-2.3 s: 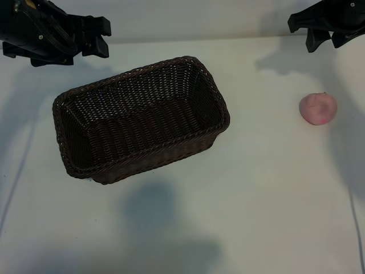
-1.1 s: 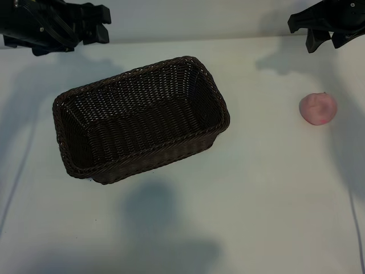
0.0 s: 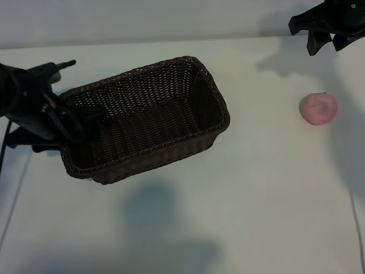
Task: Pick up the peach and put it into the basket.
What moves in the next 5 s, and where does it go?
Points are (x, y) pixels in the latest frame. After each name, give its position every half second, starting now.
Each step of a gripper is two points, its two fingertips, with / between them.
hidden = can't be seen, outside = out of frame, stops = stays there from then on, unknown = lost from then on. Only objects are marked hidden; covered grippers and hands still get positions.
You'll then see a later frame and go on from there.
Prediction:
dark brown wicker basket: (141, 119) (147, 129) (148, 130) (140, 117) (159, 106) (184, 97) (197, 96) (200, 101) stops
robot's left gripper: (66, 144)/(91, 136) (78, 151)/(95, 145) (79, 143)/(95, 136) (66, 103)/(80, 97) (85, 77)/(97, 69) (121, 71)/(132, 64) (134, 91)/(144, 83) (134, 98)/(150, 86) (118, 85)/(144, 72) (78, 77)/(108, 70) (43, 77)/(75, 71)

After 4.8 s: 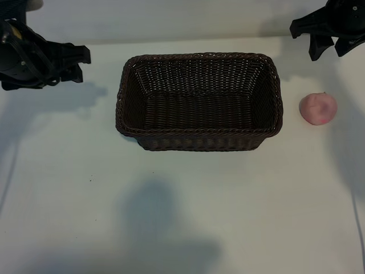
pink peach: (318, 108) (318, 108) (318, 108) (318, 108) (318, 109) (322, 104) (320, 87) (276, 75) (238, 84) (221, 102) (219, 105)
robot's left gripper: (46, 81)/(78, 76) (43, 70)/(75, 64) (50, 67)/(81, 61) stops
robot's right gripper: (314, 56)/(337, 52) (314, 56)/(338, 53) (314, 53)/(338, 50) (318, 62)/(341, 59) (310, 94)/(331, 93) (320, 105)/(323, 104) (342, 59)/(345, 58) (305, 47)/(308, 46) (225, 70)/(228, 69) (216, 97)/(223, 94) (215, 77)/(238, 68)

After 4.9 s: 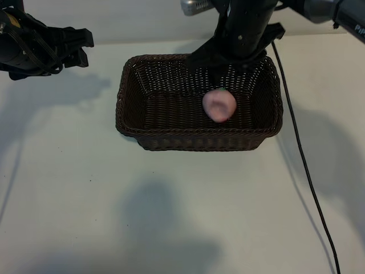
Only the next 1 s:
robot's right gripper: (213, 80)/(235, 72) (252, 58)/(275, 51) (314, 40)/(338, 37)

